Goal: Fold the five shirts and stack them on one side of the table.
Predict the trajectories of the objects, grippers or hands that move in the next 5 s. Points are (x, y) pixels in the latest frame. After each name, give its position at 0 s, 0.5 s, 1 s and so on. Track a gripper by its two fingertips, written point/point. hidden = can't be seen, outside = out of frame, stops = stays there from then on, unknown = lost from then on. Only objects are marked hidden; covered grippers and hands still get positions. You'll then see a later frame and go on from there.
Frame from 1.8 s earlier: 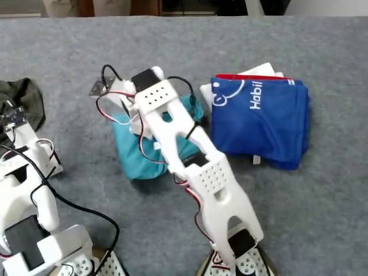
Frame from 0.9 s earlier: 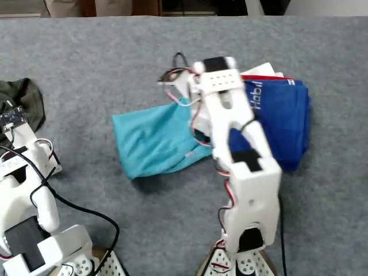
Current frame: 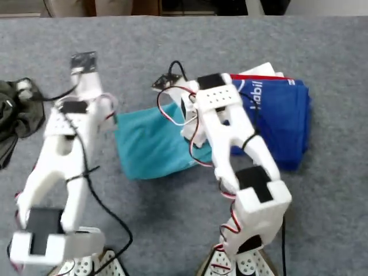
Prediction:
teal shirt: (162, 139) (162, 135) (162, 136) (161, 136) (161, 137) (161, 137) (162, 136) (162, 134) (163, 118) (192, 92) (252, 98)
left gripper: (95, 126)/(116, 122) (109, 125)/(125, 123) (104, 125)/(122, 123) (100, 125)/(119, 122) (99, 126)/(119, 122) (106, 127)/(122, 124) (113, 127)/(126, 125) (117, 125)/(125, 123) (118, 105)/(124, 104) (144, 77)/(149, 77) (205, 87)/(211, 88)
right gripper: (194, 143)/(201, 139) (201, 142)/(209, 138) (195, 151)/(205, 145) (188, 160)/(201, 153) (183, 164)/(198, 155) (181, 158)/(197, 150) (179, 153)/(196, 145) (185, 145)/(195, 140) (189, 126)/(196, 123) (225, 105)/(232, 103) (282, 108)/(288, 109)

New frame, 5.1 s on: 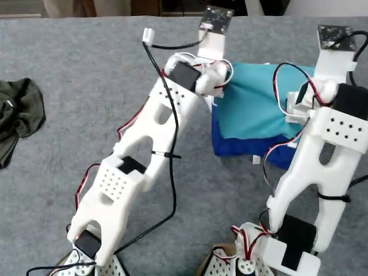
teal shirt: (265, 101) (256, 122) stops
dark olive shirt: (16, 118) (16, 118) (16, 118) (16, 118) (25, 117) (60, 122) (102, 160) (101, 159) (99, 159) (97, 149) (95, 128)
left gripper: (219, 91)/(224, 92) (210, 86)/(233, 86) (177, 69)/(198, 70) outside (16, 113)/(23, 108) (65, 103)/(76, 98) (86, 156)/(115, 143) (60, 171)/(86, 156) (33, 186)/(57, 169) (12, 199)/(33, 180) (0, 207)/(19, 186)
right gripper: (293, 109)/(299, 111) (290, 115)/(299, 118) (256, 111)/(269, 111) (205, 116)/(218, 110) (199, 117)/(211, 112) (196, 115)/(209, 109) (175, 112)/(189, 106) (152, 117)/(163, 110) (128, 121)/(137, 115) (108, 116)/(115, 110) (92, 97)/(99, 91)

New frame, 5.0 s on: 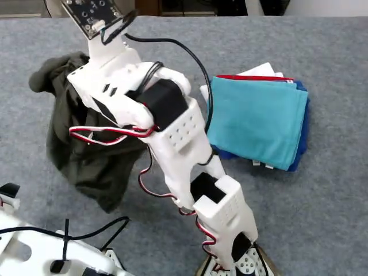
dark olive shirt: (95, 128) (109, 133) (116, 133) (116, 133) (116, 133) (116, 133) (115, 132) (108, 132) (78, 147) (73, 163) (88, 157)
left gripper: (0, 207)/(19, 186) (55, 181)/(81, 161) (92, 147)/(116, 133) (86, 131)/(110, 122) (98, 124)/(121, 122) (102, 125)/(117, 123) (104, 124)/(110, 123) (83, 128)/(89, 126) (6, 160)/(10, 158) (12, 192)/(17, 190) (18, 196)/(23, 193)
right gripper: (92, 97)/(99, 91) (129, 97)/(137, 92) (156, 103)/(166, 99) (159, 102)/(168, 98) (159, 102)/(168, 98) (159, 102)/(168, 98) (159, 102)/(168, 98) (150, 102)/(162, 97) (164, 86)/(177, 81) (116, 131)/(127, 124) (128, 132)/(137, 125)

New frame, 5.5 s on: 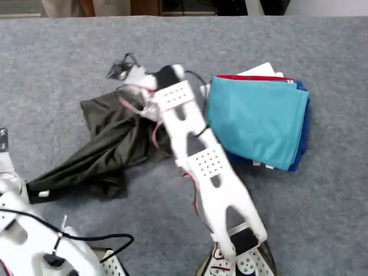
dark olive shirt: (109, 144) (109, 145) (81, 154) (80, 155) (79, 156) (79, 156) (79, 156) (79, 156) (88, 153) (113, 148) (139, 142)
left gripper: (24, 192)/(28, 189) (18, 185)/(23, 182) outside outside outside outside outside outside outside outside (0, 118)/(4, 115)
right gripper: (154, 122)/(162, 117) (184, 98)/(197, 92) (162, 95)/(176, 88) (124, 127)/(138, 118) (108, 141)/(122, 131) (106, 144)/(118, 135) (110, 142)/(117, 136) (110, 137)/(115, 132) (125, 115)/(132, 110) (170, 80)/(178, 75) (215, 44)/(224, 39)

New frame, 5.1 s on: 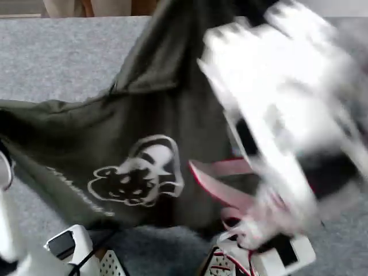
dark olive shirt: (144, 141) (108, 121) (103, 116) (110, 130) (118, 141) (118, 144) stops
left gripper: (0, 118)/(4, 115) (0, 81)/(4, 78) (6, 73)/(10, 70) (23, 107)/(28, 105) (39, 143)/(44, 142) (31, 161)/(36, 159) (41, 177)/(47, 175) (47, 186)/(53, 185) (47, 189)/(57, 188) (34, 182)/(50, 179) (6, 161)/(22, 153)
right gripper: (224, 37)/(233, 32) (149, 30)/(156, 26) (145, 42)/(152, 38) (161, 80)/(168, 76) (181, 117)/(187, 113) (193, 151)/(199, 147) (198, 159)/(205, 155) (200, 166)/(207, 162) (198, 169)/(207, 163) (191, 156)/(204, 149) (178, 124)/(192, 116)

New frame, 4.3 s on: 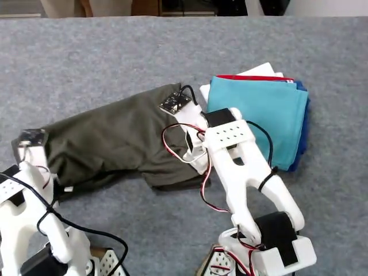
left gripper: (46, 191)/(61, 190) (17, 170)/(33, 163) (15, 158)/(30, 152) (24, 158)/(36, 154) (12, 152)/(26, 145) (12, 160)/(27, 153) (22, 179)/(35, 174) (18, 184)/(32, 179) (7, 181)/(22, 172) (23, 192)/(39, 187) (32, 197)/(47, 194)
right gripper: (197, 170)/(209, 162) (184, 137)/(197, 129) (164, 114)/(177, 107) (163, 106)/(175, 99) (164, 96)/(177, 90) (170, 106)/(182, 100) (179, 130)/(192, 123) (186, 143)/(198, 136) (181, 172)/(190, 162) (182, 199)/(189, 187) (182, 205)/(188, 193)

